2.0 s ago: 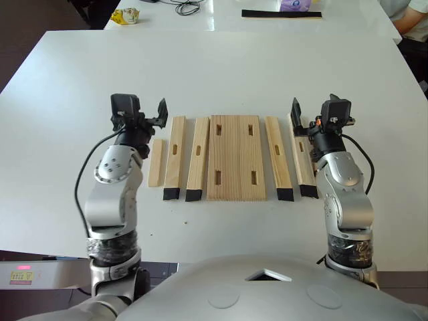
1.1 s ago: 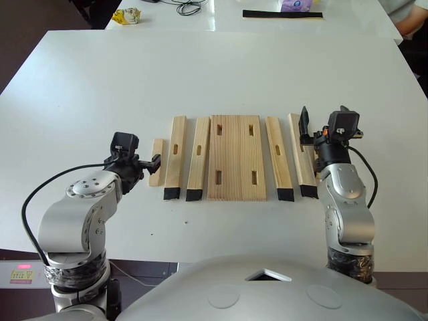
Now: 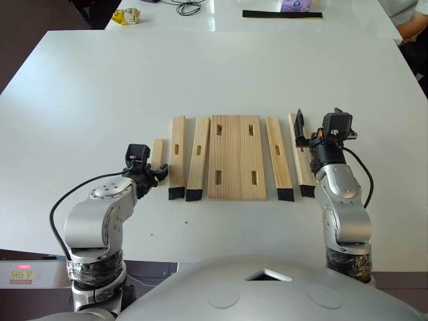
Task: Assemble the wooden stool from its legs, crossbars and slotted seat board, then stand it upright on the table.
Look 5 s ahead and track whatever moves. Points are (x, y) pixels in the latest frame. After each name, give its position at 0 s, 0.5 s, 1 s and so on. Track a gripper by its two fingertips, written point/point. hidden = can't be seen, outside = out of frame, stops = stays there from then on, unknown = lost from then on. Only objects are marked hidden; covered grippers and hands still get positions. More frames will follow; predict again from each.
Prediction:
short plain wooden crossbar: (156, 162) (151, 155) (143, 136) (125, 79) (172, 39) (244, 55) (263, 79) (267, 92) (271, 94) (276, 96) (274, 99)
left gripper: (133, 161)/(167, 164) (141, 160)/(156, 160) (134, 144)/(149, 143) (116, 93)/(133, 93) (159, 56)/(176, 62) (225, 73)/(238, 85) (244, 90)/(253, 107) (248, 102)/(256, 120) (253, 104)/(259, 123) (257, 106)/(263, 126) (257, 109)/(263, 128)
right gripper: (299, 109)/(336, 108) (300, 110)/(337, 109) (301, 107)/(338, 106) (316, 83)/(352, 84) (323, 63)/(358, 64) (307, 66)/(313, 52) (296, 89)/(289, 62) (277, 110)/(272, 79) (265, 114)/(260, 87) (253, 118)/(249, 96) (251, 115)/(249, 98)

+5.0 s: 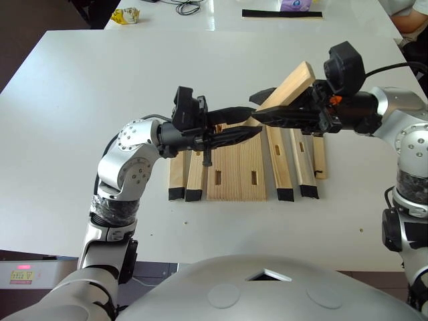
short plain wooden crossbar: (274, 99) (274, 104) (276, 105) (291, 114) (306, 122) (316, 131) (315, 138) (315, 143) (312, 140) (311, 136) (309, 140)
left gripper: (257, 109)/(263, 128) (255, 112)/(261, 130) (241, 129)/(250, 156) (237, 128)/(246, 155) (232, 128)/(242, 153) (229, 128)/(240, 152) (230, 129)/(240, 155) (229, 129)/(240, 155) (230, 128)/(240, 155) stops
right gripper: (251, 115)/(249, 98) (251, 118)/(250, 102) (253, 116)/(253, 101) (271, 123)/(271, 110) (289, 131)/(289, 118) (301, 139)/(302, 127) (301, 146)/(301, 134) (301, 150)/(301, 139) (299, 146)/(299, 135) (298, 141)/(299, 131) (292, 154)/(295, 141)

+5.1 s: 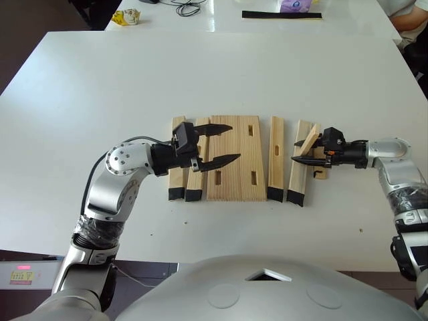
short plain wooden crossbar: (309, 141) (311, 145) (314, 146) (317, 147) (318, 147) (316, 147) (313, 146) (316, 148) (317, 148) (317, 143) (316, 136)
left gripper: (233, 127)/(241, 154) (232, 125)/(241, 152) (231, 124)/(240, 151) (230, 124)/(240, 150) (229, 124)/(239, 150) (230, 124)/(239, 150) (229, 123)/(239, 150) (213, 129)/(227, 153) (210, 128)/(225, 151) (213, 125)/(227, 149) (214, 125)/(227, 150)
right gripper: (291, 158)/(294, 144) (292, 162)/(296, 143) (291, 140)/(296, 118) (289, 117)/(297, 93) (304, 88)/(312, 64) (288, 120)/(295, 101) (307, 74)/(316, 57) (347, 103)/(354, 86) (324, 196)/(323, 171) (308, 223)/(306, 196) (308, 211)/(309, 187)

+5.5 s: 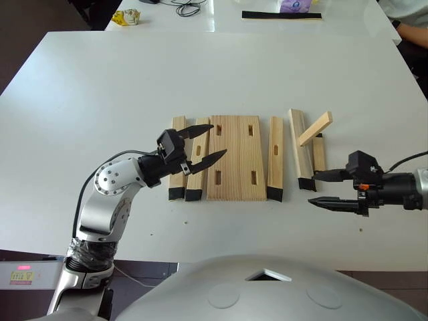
short plain wooden crossbar: (315, 129) (315, 129) (315, 129) (315, 129) (307, 129) (299, 123) (304, 88) (310, 18) (285, 1) (270, 2) (266, 4)
pale wooden leg with black tip: (302, 150) (302, 150) (302, 150) (302, 150) (298, 150) (292, 144) (296, 116) (284, 54) (284, 31) (260, 35) (247, 47)
left gripper: (214, 126)/(227, 150) (213, 127)/(226, 151) (211, 126)/(225, 150) (209, 124)/(223, 146) (209, 123)/(223, 145) (203, 115)/(219, 136) (179, 86)/(200, 100) (176, 74)/(197, 83) (215, 34)/(226, 45) (226, 13)/(234, 14) (235, 11)/(242, 11)
right gripper: (308, 200)/(312, 177) (295, 177)/(309, 161) (291, 167)/(309, 154) (292, 165)/(310, 154) (291, 168)/(309, 159) (294, 162)/(309, 154) (297, 133)/(312, 123) (290, 81)/(309, 76) (300, 60)/(313, 49) (289, 73)/(300, 55) (284, 86)/(292, 66)

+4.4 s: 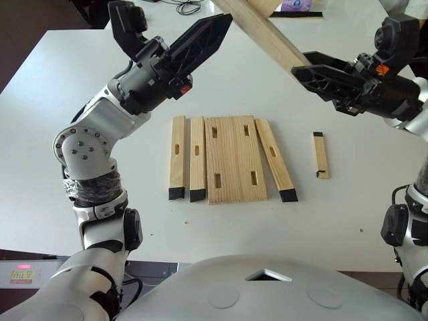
short plain wooden crossbar: (271, 1) (265, 3) (268, 7) (270, 12) (275, 20) (283, 26) (250, 39) (239, 126) (232, 151) (235, 155) (235, 158)
pale wooden leg with black tip: (263, 32) (248, 45) (243, 51) (236, 56) (228, 63) (224, 64) (200, 67) (183, 134) (183, 158) (186, 163) (186, 166)
left gripper: (223, 14)/(232, 15) (234, 11)/(241, 9) (238, 13)/(244, 16) (238, 18)/(243, 25) (238, 32)/(242, 41) (238, 43)/(243, 54) (212, 47)/(222, 63) (203, 124)/(211, 147) (200, 147)/(207, 168) (204, 151)/(211, 173) (204, 153)/(210, 175)
right gripper: (291, 70)/(302, 53) (284, 84)/(292, 65) (284, 91)/(291, 70) (283, 99)/(289, 77) (280, 109)/(283, 85) (281, 121)/(279, 95) (298, 145)/(304, 123) (311, 150)/(324, 128) stops

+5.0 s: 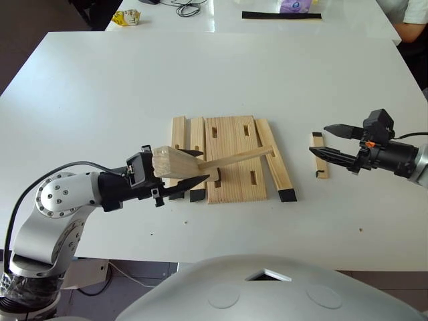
short plain wooden crossbar: (235, 158) (236, 162) (237, 172) (232, 165) (226, 157) (230, 158) (233, 158) (236, 158) stops
wooden leg with black tip: (177, 158) (177, 158) (177, 158) (172, 159) (167, 160) stops
wooden leg with black tip: (197, 159) (197, 159) (196, 160) (189, 160) (182, 160) stops
slotted wooden seat board: (234, 160) (232, 160) (231, 161) (224, 158) (217, 154) (220, 154) (224, 153) (226, 152) (225, 153) stops
pale wooden leg with black tip: (186, 166) (187, 169) (187, 179) (185, 166) (183, 154) (186, 155) (190, 157) (193, 157) (194, 158) (195, 163) (194, 163)
left gripper: (204, 153)/(210, 175) (205, 156)/(211, 179) (206, 165)/(212, 189) (203, 156)/(208, 179) (199, 148)/(203, 168) (203, 149)/(207, 169) (206, 150)/(210, 170) (209, 150)/(213, 170) (209, 149)/(215, 173) (205, 155)/(216, 187) (195, 165)/(206, 200)
right gripper: (309, 148)/(324, 128) (314, 150)/(330, 130) (316, 152)/(332, 132) (313, 155)/(329, 135) (310, 157)/(327, 138) (309, 157)/(325, 137) (307, 157)/(323, 137) (306, 157)/(322, 136) (304, 156)/(321, 136) (301, 157)/(317, 136) (301, 156)/(316, 136)

